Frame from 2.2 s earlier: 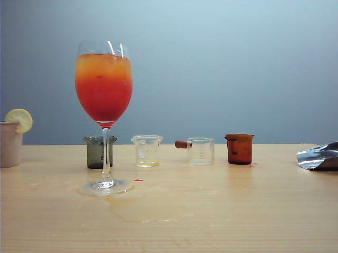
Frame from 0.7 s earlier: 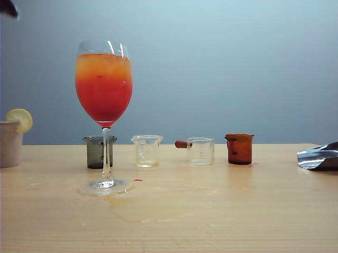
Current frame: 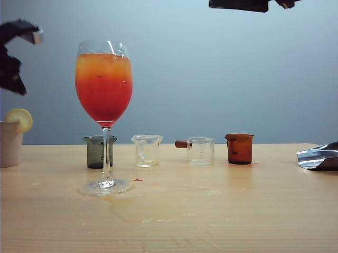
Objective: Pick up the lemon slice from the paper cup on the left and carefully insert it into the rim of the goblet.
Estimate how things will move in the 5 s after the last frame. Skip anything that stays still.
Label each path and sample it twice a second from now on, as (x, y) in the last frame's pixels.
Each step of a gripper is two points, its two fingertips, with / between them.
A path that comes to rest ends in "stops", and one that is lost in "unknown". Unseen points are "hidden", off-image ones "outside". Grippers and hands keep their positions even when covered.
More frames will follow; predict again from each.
lemon slice: (19, 121) (19, 121) (19, 121) (20, 121) (20, 118) (21, 110) (39, 70) (61, 31) (76, 2) (71, 9) (73, 13)
robot's left gripper: (20, 86)/(23, 88) (14, 98)/(27, 112) (18, 110)/(29, 123) (21, 112)/(27, 118) (22, 114)/(25, 118) (23, 106)/(24, 108) (35, 55)/(37, 56) (63, 4)/(64, 2) outside (74, 2)/(75, 0) (75, 7)/(76, 5)
robot's right gripper: (206, 1)/(206, 1) (203, 4)/(203, 4) (202, 10)/(202, 10) (203, 11)/(203, 11) (203, 10)/(203, 10) (204, 8)/(204, 8) (204, 5)/(204, 5) outside outside outside outside

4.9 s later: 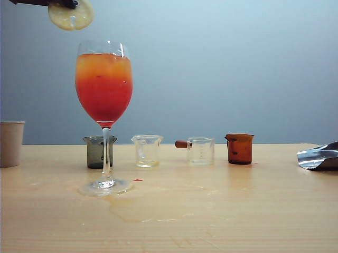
lemon slice: (71, 13) (80, 17) (83, 33) (83, 35) (81, 38) (80, 40) (79, 41) (79, 44) stops
robot's left gripper: (75, 6)/(75, 4) (84, 12)/(85, 10) (87, 29)/(87, 27) (87, 31)/(88, 29) (82, 38)/(82, 37) (84, 35)/(84, 33) (84, 36)/(84, 35) (82, 42)/(83, 39) (81, 46)/(84, 35) (83, 30)/(88, 10) outside

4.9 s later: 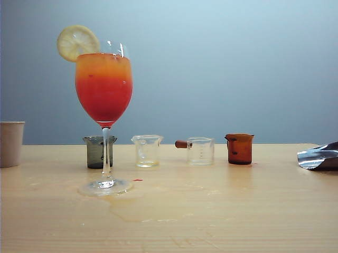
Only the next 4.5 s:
robot's right gripper: outside outside (286, 27)/(286, 27) (304, 83)/(304, 83) (329, 104)/(329, 104) (333, 116)/(333, 116) (333, 116)/(333, 116) outside outside unknown

